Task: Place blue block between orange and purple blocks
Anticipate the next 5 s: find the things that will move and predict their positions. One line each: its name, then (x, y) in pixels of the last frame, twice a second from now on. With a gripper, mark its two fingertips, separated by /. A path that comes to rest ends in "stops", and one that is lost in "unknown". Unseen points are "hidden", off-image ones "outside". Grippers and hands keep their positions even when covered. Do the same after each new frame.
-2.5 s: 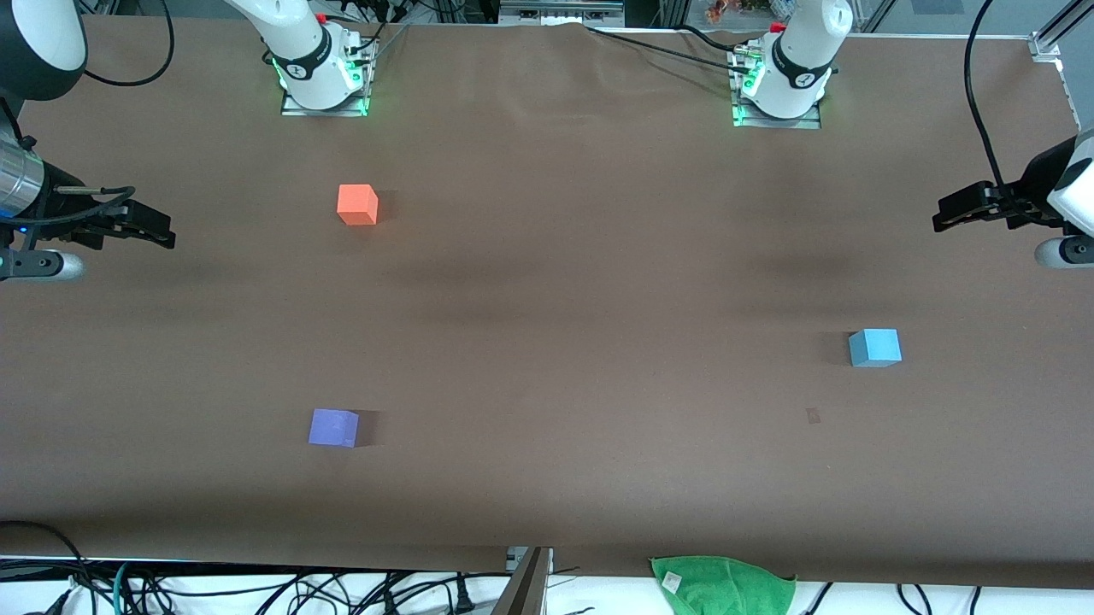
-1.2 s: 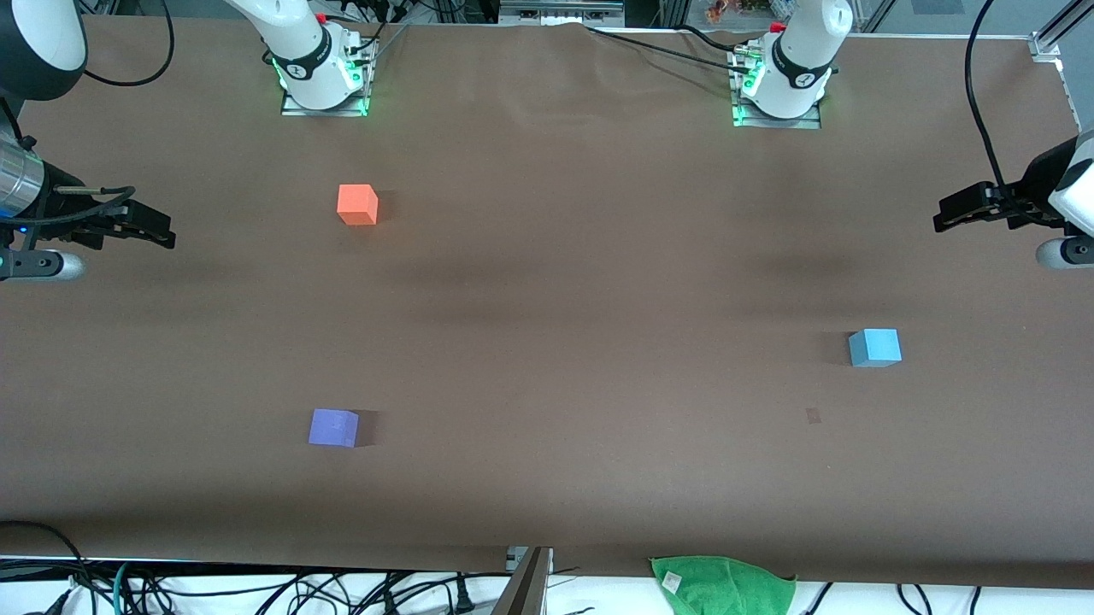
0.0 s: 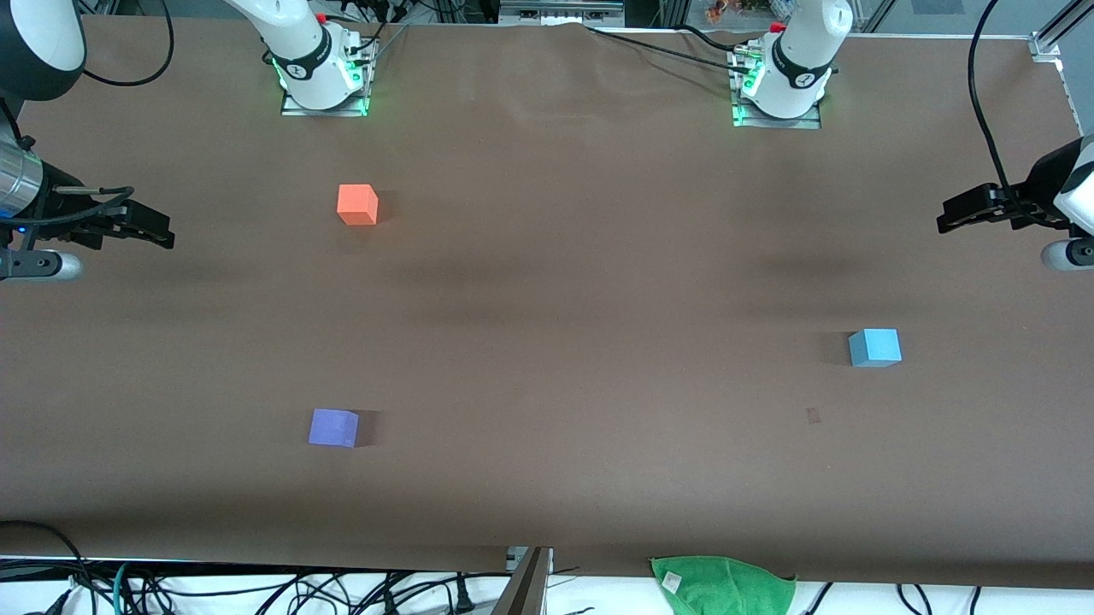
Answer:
robot's left gripper: (941, 225)/(1008, 221) (943, 226)/(1010, 222) (922, 246)/(985, 241) (896, 302)/(950, 296) (871, 324)/(920, 321) (861, 328)/(906, 325) (854, 330)/(898, 328) (852, 336)/(895, 336) (854, 339)/(887, 339) (854, 342)/(881, 344) (776, 351)/(804, 355)

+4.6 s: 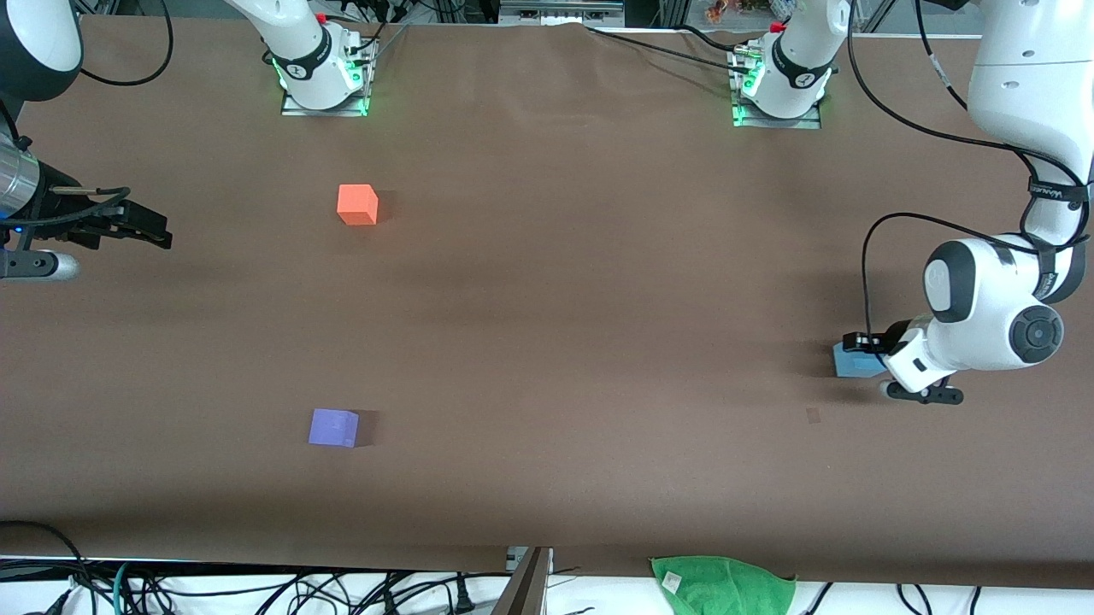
light blue block: (858, 357) hidden hidden hidden hidden (581, 326) stops
robot's left gripper: (845, 346)/(872, 349) (746, 346)/(773, 349) (620, 311)/(649, 314) (574, 311)/(602, 312) (564, 312)/(593, 313) (598, 349)/(645, 344) (706, 358)/(756, 353) (811, 356)/(865, 351) (865, 320)/(929, 315) (919, 220)/(989, 213) (915, 214)/(982, 209)
robot's right gripper: (102, 242)/(167, 242) (102, 242)/(167, 242) (102, 243)/(167, 242) (103, 245)/(167, 245) (123, 256)/(184, 255) (130, 259)/(190, 258) (167, 271)/(224, 269) (226, 286)/(279, 279) (340, 307)/(391, 307) (504, 318)/(551, 326) (557, 327)/(601, 335)

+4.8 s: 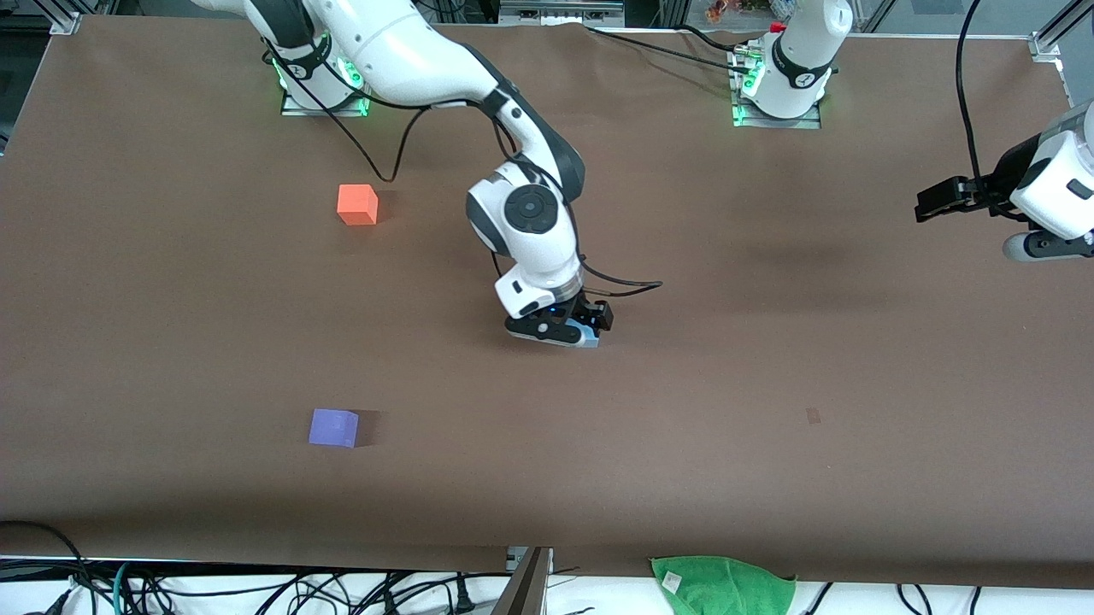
light blue block: (581, 326) (582, 328) (557, 332) (494, 338) (438, 338) (405, 326) (371, 313) (346, 303) stops
robot's right gripper: (549, 323)/(594, 331) (561, 326)/(605, 332) (572, 328)/(599, 331) (520, 344)/(549, 348) (394, 334)/(423, 334) (336, 298)/(364, 299) (337, 296)/(363, 296) (329, 302)/(354, 304) (330, 303)/(355, 305) (334, 305)/(358, 307) (328, 311)/(368, 314)

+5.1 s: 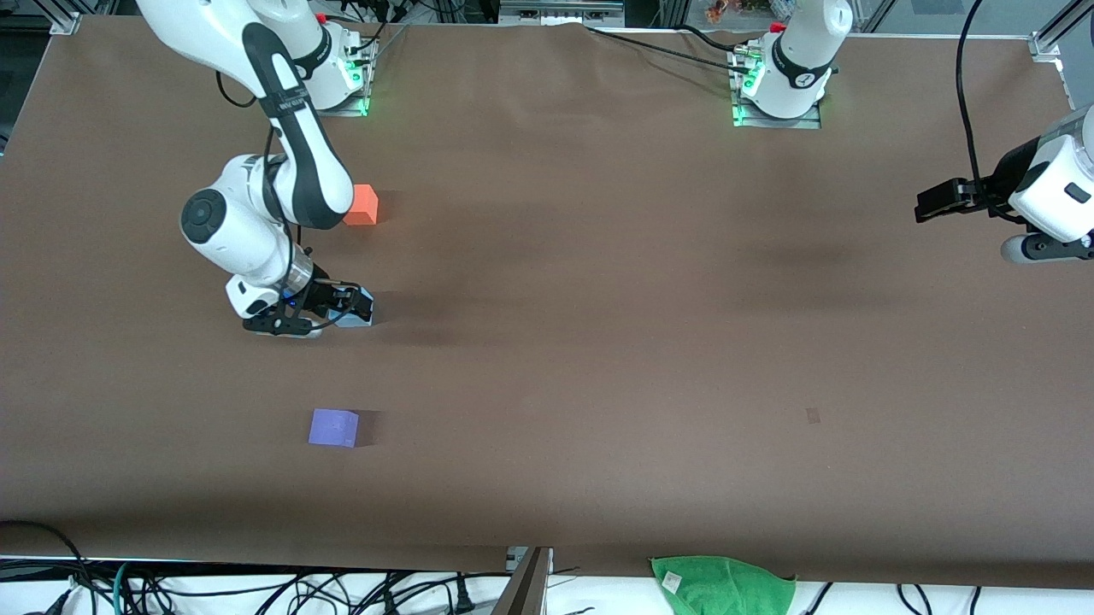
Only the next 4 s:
robot's right gripper: (325, 313)/(366, 316) (285, 300)/(331, 300) (241, 269)/(296, 267) (197, 243)/(258, 241) (161, 225)/(223, 224) (145, 221)/(208, 220) (119, 221)/(187, 222) (130, 220)/(199, 221) (135, 219)/(203, 220)

